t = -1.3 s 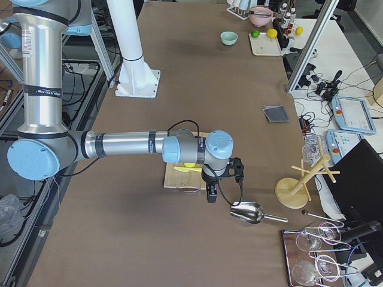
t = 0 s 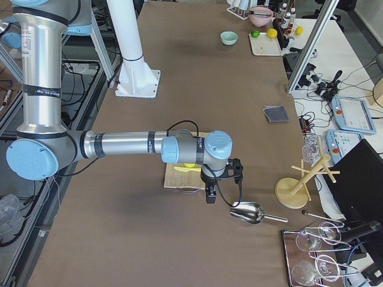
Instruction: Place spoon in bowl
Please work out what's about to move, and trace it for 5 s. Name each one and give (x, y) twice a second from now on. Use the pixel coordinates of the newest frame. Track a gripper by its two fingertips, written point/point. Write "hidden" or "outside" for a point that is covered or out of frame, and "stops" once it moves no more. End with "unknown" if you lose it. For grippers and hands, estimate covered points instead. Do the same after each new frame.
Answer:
robot's left gripper: outside outside outside outside outside outside outside/(223, 1) (229, 14)/(230, 17) (230, 25)/(231, 29) (229, 27)/(229, 32) (228, 28)/(228, 33)
robot's right gripper: (207, 179)/(208, 199) (207, 179)/(208, 200) (207, 178)/(209, 199) (207, 178)/(209, 199) (207, 178)/(209, 199) (209, 176)/(211, 196) (210, 172)/(213, 192) (216, 166)/(220, 186) (215, 163)/(220, 182) (215, 149)/(218, 167) (215, 141)/(216, 158)

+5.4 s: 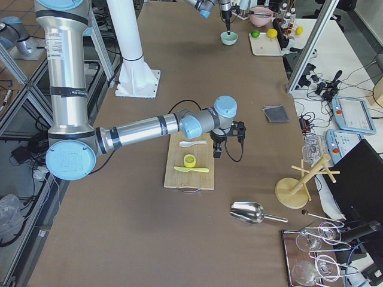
light green bowl: (229, 38) (229, 38) (232, 44) (237, 52) (227, 65) (219, 77) (216, 80) stops
white spoon: (191, 143) (191, 143) (191, 143) (191, 143) (191, 143) (191, 143) (191, 143) (191, 143) (192, 143) (193, 142) (197, 133)
robot's left gripper: (227, 30)/(228, 34) (226, 35)/(226, 35) (233, 33)/(234, 33) (232, 49)/(232, 49) (223, 63)/(223, 64) (213, 72)/(214, 73) (211, 74)/(212, 74) (210, 68)/(214, 72) (214, 63)/(218, 67) (217, 60)/(221, 64) (219, 56)/(222, 61)
robot's right gripper: (215, 139)/(215, 155) (215, 137)/(215, 153) (215, 134)/(215, 150) (212, 130)/(212, 146) (206, 127)/(208, 141) (203, 128)/(205, 142) (201, 134)/(203, 147) (199, 135)/(200, 148) (197, 141)/(198, 147) (198, 141)/(198, 143) (202, 134)/(202, 137)

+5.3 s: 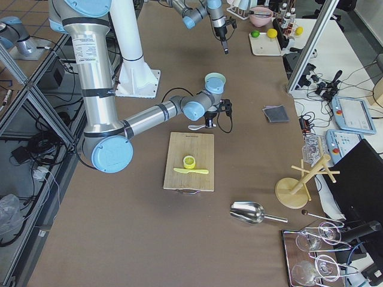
white spoon: (200, 127) (209, 99) (212, 87) (215, 77) (216, 78) (217, 79) (218, 80) hidden hidden (218, 80) (218, 80)
robot's left gripper: (224, 48)/(225, 53) (233, 24)/(233, 30) (232, 9)/(229, 16) (231, 8)/(227, 15) (230, 8)/(227, 15) (230, 9)/(227, 16) (230, 8)/(227, 16) (229, 1)/(227, 8) outside outside outside
robot's right gripper: (206, 125)/(207, 127) (215, 97)/(215, 100) (220, 78)/(220, 80) (219, 75)/(220, 77) (218, 74)/(219, 77) (223, 64)/(224, 74) (224, 63)/(227, 75) (216, 88)/(222, 100) (212, 123)/(216, 139) (214, 161)/(216, 180) (208, 181)/(207, 201)

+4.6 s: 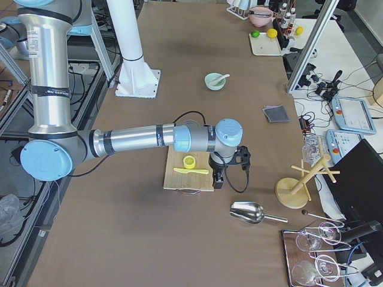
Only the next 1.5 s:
robot's right gripper: (213, 165)/(215, 185) (207, 182)/(206, 203) stops

